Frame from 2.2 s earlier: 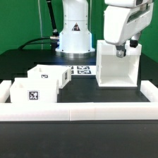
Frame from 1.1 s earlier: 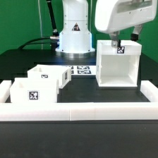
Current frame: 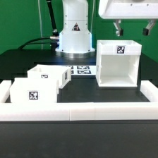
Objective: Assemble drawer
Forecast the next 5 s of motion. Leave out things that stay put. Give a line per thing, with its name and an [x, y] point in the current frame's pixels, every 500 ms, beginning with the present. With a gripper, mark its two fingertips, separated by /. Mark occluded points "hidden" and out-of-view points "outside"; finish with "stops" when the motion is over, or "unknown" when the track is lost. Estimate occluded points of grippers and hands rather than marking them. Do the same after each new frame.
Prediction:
white drawer housing box: [118, 63] [118, 63] [118, 63] [117, 63] [115, 64] [114, 64] [111, 67] [112, 72] [114, 77] [116, 76] [116, 75]
gripper: [122, 36]/[144, 36] [122, 39]/[144, 38] [122, 47]/[144, 46] [126, 49]/[140, 49] [132, 49]/[134, 49] [133, 49]/[134, 49] [129, 51]/[131, 51] [130, 56]/[131, 56] [135, 61]/[137, 61] [138, 60]/[139, 60] [141, 60]/[143, 60]

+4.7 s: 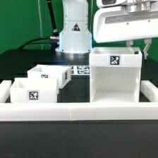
white drawer housing box: [116, 76] [116, 74] [122, 74] [128, 75] [133, 76] [135, 79] [136, 79] stops
gripper: [139, 59]/[140, 59] [138, 60]/[139, 60] [137, 59]/[139, 59] [134, 60]/[135, 60] [140, 65]/[141, 65] [146, 68]/[147, 68] [144, 68]/[150, 69] [126, 48]/[148, 46] [119, 44]/[144, 40] [92, 48]/[122, 43] [84, 49]/[114, 44]

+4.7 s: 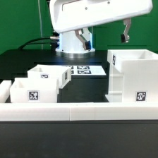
white drawer with knob: [34, 92] [34, 92] [34, 92] [34, 92] [34, 92] [34, 92] [34, 92] [34, 92] [38, 88] [42, 81] [45, 79]
gripper: [91, 49]/[121, 43] [68, 50]/[97, 45] [42, 66]/[70, 65] [40, 68]/[68, 67] [37, 81]/[64, 80] [40, 92]/[66, 91] [41, 93]/[67, 92] [53, 93]/[56, 93] [55, 93]/[56, 93] [59, 80]/[61, 80] [58, 80]/[59, 80]

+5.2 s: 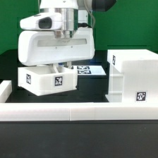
white drawer with knob: [48, 80] [53, 82] [61, 84] [65, 85] [60, 86] [69, 89] [77, 91] [86, 92] [89, 93] [93, 95] [95, 94]
gripper: [59, 80]/[60, 80] [56, 81]/[57, 81] [58, 81]/[58, 81] [59, 82]/[60, 82] [50, 83]/[50, 82] [61, 89]/[61, 88] [60, 89]/[60, 89] [72, 90]/[72, 90] [75, 91]/[75, 90] [80, 93]/[79, 92] [82, 93]/[82, 93]

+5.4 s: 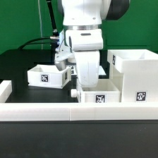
white drawer with knob: [98, 94] [101, 95] [105, 95] [108, 95] stops
gripper: [84, 93]/[84, 92] [86, 93]/[86, 92] [89, 93]/[89, 92] [93, 93]/[93, 92] [92, 94]/[91, 89] [94, 88]/[91, 79] [81, 77]/[79, 68] [67, 88]/[65, 78] [71, 98]/[68, 86] [70, 99]/[67, 88] [79, 102]/[74, 91]

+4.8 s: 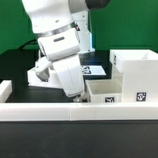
white drawer with knob: [107, 96] [115, 95] [127, 95] [129, 95] [132, 95] stops
gripper: [75, 102]/[71, 91] [94, 102]/[88, 90] [104, 100]/[99, 88] [111, 102]/[106, 89] [95, 103]/[91, 90] [72, 81]/[71, 74] [62, 79]/[64, 73] [47, 70]/[55, 66] [39, 65]/[58, 61] [37, 62]/[61, 59] [45, 61]/[70, 59]

